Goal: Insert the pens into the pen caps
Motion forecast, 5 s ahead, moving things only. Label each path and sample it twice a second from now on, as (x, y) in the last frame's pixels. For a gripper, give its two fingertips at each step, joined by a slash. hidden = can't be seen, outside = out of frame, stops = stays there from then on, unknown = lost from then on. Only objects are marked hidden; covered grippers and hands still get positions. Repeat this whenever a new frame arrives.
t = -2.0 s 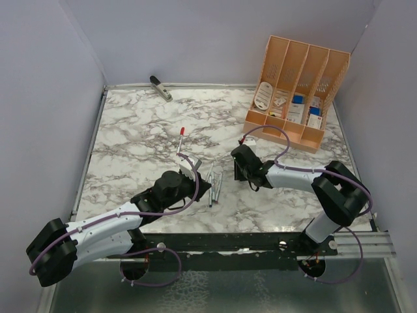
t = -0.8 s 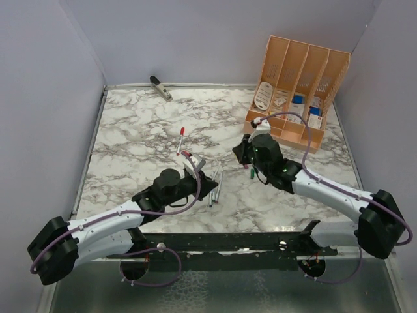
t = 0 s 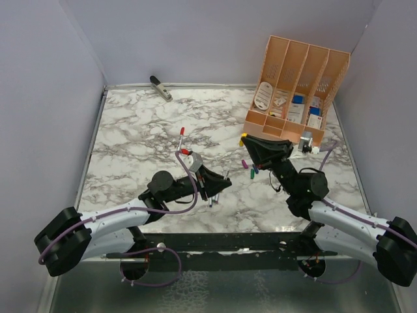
yellow pen cap: (242, 139) (239, 144) (237, 149) (236, 150) (235, 152) (233, 156) (232, 156) (228, 158) (225, 158) (223, 154) (218, 144)
white pen with yellow tip: (224, 183) (227, 179) (230, 175) (230, 175) (230, 175) (230, 174) (228, 174) (226, 175) (223, 175) (221, 171) (216, 159)
robot's left gripper: (231, 181)/(232, 182) (235, 180)/(236, 181) (236, 180)/(236, 181) (236, 180)/(236, 181) (236, 180)/(236, 181) (236, 178)/(236, 179) (235, 176)/(236, 178) (232, 176)/(232, 177) (229, 177)/(230, 178) (226, 175)/(227, 176) (224, 163)/(225, 164)
robot's right gripper: (244, 137)/(244, 136) (241, 143)/(241, 142) (238, 146)/(239, 145) (237, 147)/(237, 146) (237, 148)/(237, 147) (234, 153)/(235, 152) (232, 155)/(233, 153) (229, 156)/(229, 155) (225, 157)/(226, 156) (223, 156)/(224, 155) (221, 155)/(227, 148)

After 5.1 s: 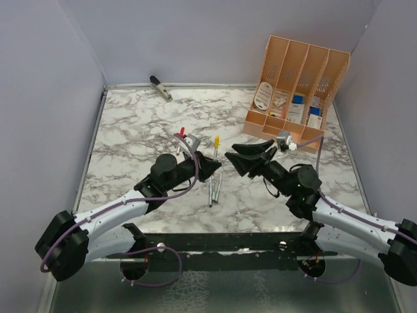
yellow pen cap: (216, 142) (198, 121) hidden hidden hidden hidden hidden (193, 130) stops
white pen with yellow tip: (214, 156) (196, 135) hidden (191, 142) stops
robot's left gripper: (219, 161)/(220, 162) (197, 142)/(199, 143) (193, 149)/(194, 149) (192, 144)/(194, 144) (190, 144)/(194, 144) (186, 144)/(191, 144) (186, 132)/(193, 133) (204, 179)/(211, 182) (204, 190)/(212, 192) stops
robot's right gripper: (227, 152)/(233, 145) (238, 146)/(246, 142) (239, 147)/(247, 144) (238, 149)/(246, 145) (239, 150)/(246, 146) (239, 149)/(247, 146) (248, 146)/(255, 145) (251, 153)/(260, 154) (255, 153)/(262, 154) stops

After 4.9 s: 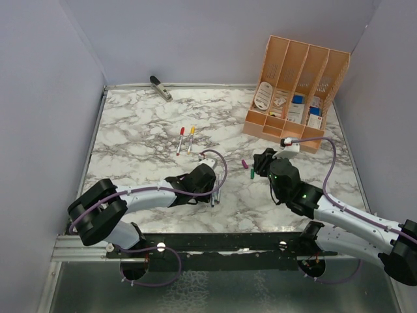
white pen with magenta tip: (219, 188) (219, 188) (220, 188) (223, 188) (227, 187) stops
robot's left gripper: (204, 192)/(211, 195) (207, 190)/(214, 193) (208, 190)/(215, 193) (209, 191)/(216, 193) (210, 192)/(214, 194) (215, 191)/(216, 192) (207, 192)/(207, 192) (204, 183)/(204, 184) stops
robot's right gripper: (255, 154)/(262, 155) (255, 154)/(262, 155) (255, 155)/(261, 156) (255, 155)/(261, 156) (256, 156)/(263, 158) (262, 159)/(269, 160) (270, 157)/(276, 158) (258, 164)/(263, 164) (251, 160)/(259, 160) (250, 163)/(258, 163) (251, 165)/(258, 165)

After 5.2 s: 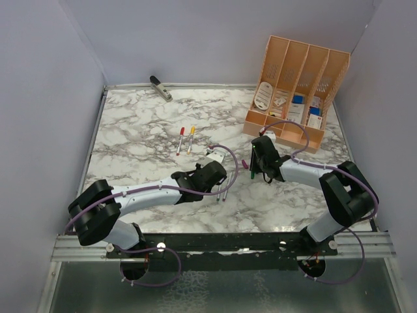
white pen with blue tip: hidden hidden hidden hidden hidden (228, 176) (235, 172) (236, 173) (239, 174) stops
robot's left gripper: (206, 182)/(206, 182) (207, 181)/(207, 181) (208, 181)/(209, 181) (208, 181)/(209, 181) (217, 177)/(218, 177) (229, 178)/(229, 179) (235, 176)/(235, 176) (237, 175)/(237, 176) (239, 176)/(239, 177) stops
robot's right gripper: (251, 165)/(258, 165) (253, 167)/(259, 168) (256, 170)/(261, 171) (258, 169)/(259, 169) (257, 154)/(258, 154) (244, 141)/(245, 140) (245, 145)/(246, 144) (247, 146)/(248, 145) stops

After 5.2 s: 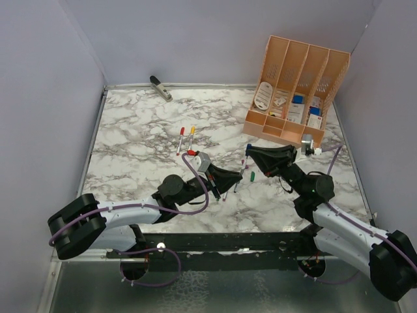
blue pen cap: (248, 149) (249, 151) (247, 152) (245, 154) (242, 157) (240, 157) (240, 156) (240, 155) (237, 155) (234, 155) (231, 154)
white pen with blue tip: (240, 175) (240, 175) (240, 174) (239, 174) (238, 173) (237, 172) (235, 171) stops
robot's left gripper: (242, 175)/(242, 176) (241, 175)/(242, 175) (241, 174)/(241, 175) (241, 173)/(241, 173) (239, 171)/(240, 171) (238, 169)/(239, 170) (236, 169)/(236, 169) (236, 169)/(236, 169) (238, 164)/(238, 164) (232, 151)/(233, 152) (217, 162)/(225, 171)
robot's right gripper: (249, 148)/(249, 147) (250, 149)/(250, 148) (249, 151)/(249, 150) (245, 154)/(245, 153) (242, 157)/(242, 156) (239, 157)/(239, 156) (239, 157)/(240, 156) (240, 156)/(240, 155) (238, 154)/(239, 153) (233, 166)/(233, 165) (231, 152)/(231, 151)

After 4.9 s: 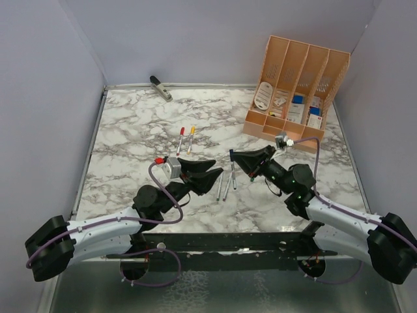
blue pen cap: (231, 155) (228, 151) (225, 148) (218, 137) hidden hidden hidden hidden hidden (202, 134) (202, 134)
white pen with blue tip: (233, 173) (229, 168) (225, 165) (218, 154) (209, 148) (202, 145) stops
robot's left gripper: (217, 161)/(223, 168) (225, 165)/(235, 174) (227, 161)/(227, 161) (222, 153)/(222, 153) (207, 140)/(208, 140) (203, 144)/(204, 145) (197, 143)/(202, 144) (198, 138)/(205, 139) (207, 163)/(213, 165) (213, 177)/(220, 180) (224, 183)/(231, 187)
robot's right gripper: (232, 154)/(233, 153) (229, 151)/(229, 150) (225, 147)/(225, 147) (219, 144)/(223, 141) (232, 135)/(240, 131) (238, 141)/(247, 138) (240, 144)/(249, 141) (243, 144)/(252, 142) (251, 152)/(255, 151) (253, 152)/(261, 152) (253, 152)/(260, 152)

